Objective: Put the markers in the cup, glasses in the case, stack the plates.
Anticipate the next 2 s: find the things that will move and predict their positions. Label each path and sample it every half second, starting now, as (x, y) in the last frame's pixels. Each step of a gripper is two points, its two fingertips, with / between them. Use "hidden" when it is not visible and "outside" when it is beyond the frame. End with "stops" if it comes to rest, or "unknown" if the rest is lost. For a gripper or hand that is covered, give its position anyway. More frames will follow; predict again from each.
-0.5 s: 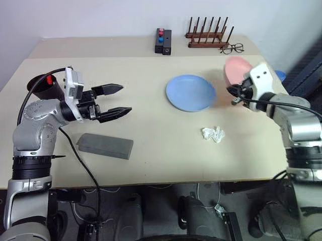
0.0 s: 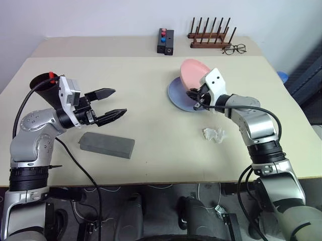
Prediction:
pink plate: (196, 77) (193, 92) stops
crumpled white tissue: (214, 135) (214, 135) (212, 134) (206, 113) (191, 92)
left gripper: (116, 90)/(127, 109) (118, 98)/(127, 118) (125, 101)/(132, 121) (118, 94)/(128, 113) (116, 90)/(131, 105)
right gripper: (186, 93)/(191, 89) (201, 106)/(215, 92) (209, 143)/(217, 130) (207, 112)/(210, 109) (194, 90)/(196, 89)

